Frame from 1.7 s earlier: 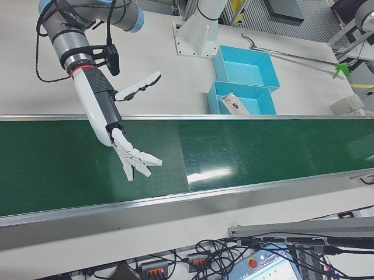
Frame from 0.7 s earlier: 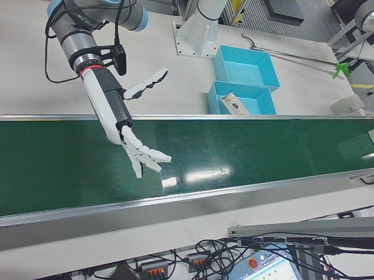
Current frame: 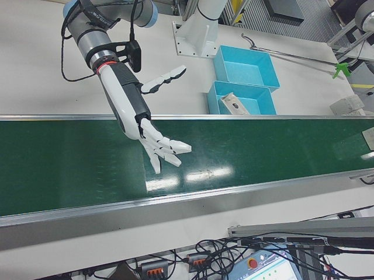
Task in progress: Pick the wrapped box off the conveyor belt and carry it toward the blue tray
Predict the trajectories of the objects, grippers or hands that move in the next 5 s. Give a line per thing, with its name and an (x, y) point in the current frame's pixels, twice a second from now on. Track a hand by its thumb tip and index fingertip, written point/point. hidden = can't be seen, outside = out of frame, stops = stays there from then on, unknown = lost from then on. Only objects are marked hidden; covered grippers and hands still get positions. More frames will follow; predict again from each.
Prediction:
wrapped white box: (369, 138) (367, 137) (365, 137) (363, 136) (360, 135) (357, 135) (354, 134) (351, 134) (346, 135) (341, 135) (335, 135)
white five-fingered robot hand: (185, 68)/(191, 149) (189, 65)/(196, 145) (192, 63)/(201, 141) (196, 60)/(206, 137) (199, 67)/(197, 120) (198, 79)/(192, 121) (194, 95)/(190, 140) (190, 111)/(188, 158) (197, 104)/(195, 161) (203, 98)/(201, 162) (203, 98)/(202, 160)

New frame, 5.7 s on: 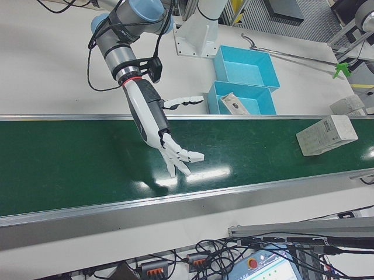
wrapped white box: (327, 135) (319, 136) (312, 136) (305, 136) (295, 137) (285, 137) (277, 137) (269, 137) (261, 138) (253, 137) (246, 136)
white five-fingered robot hand: (203, 99)/(203, 157) (206, 99)/(207, 157) (208, 100)/(210, 156) (211, 100)/(214, 155) (209, 105)/(211, 159) (207, 108)/(208, 162) (207, 106)/(209, 162) (207, 106)/(209, 162) (207, 107)/(209, 162) (216, 110)/(221, 163) (227, 113)/(235, 164)

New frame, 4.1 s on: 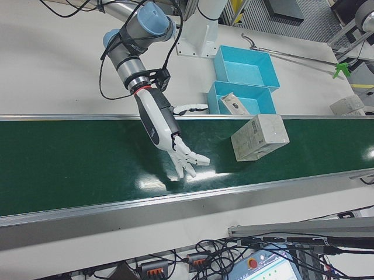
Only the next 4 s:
wrapped white box: (260, 138) (252, 137) (245, 136) (240, 133) (247, 115) (257, 98) (269, 81) (275, 72) (268, 83)
white five-fingered robot hand: (207, 107)/(209, 162) (218, 110)/(223, 163) (228, 113)/(236, 164) (237, 113)/(248, 162) (242, 96)/(256, 137) (249, 80)/(264, 114) (261, 66)/(274, 95) (271, 56)/(283, 86) (277, 55)/(289, 100)

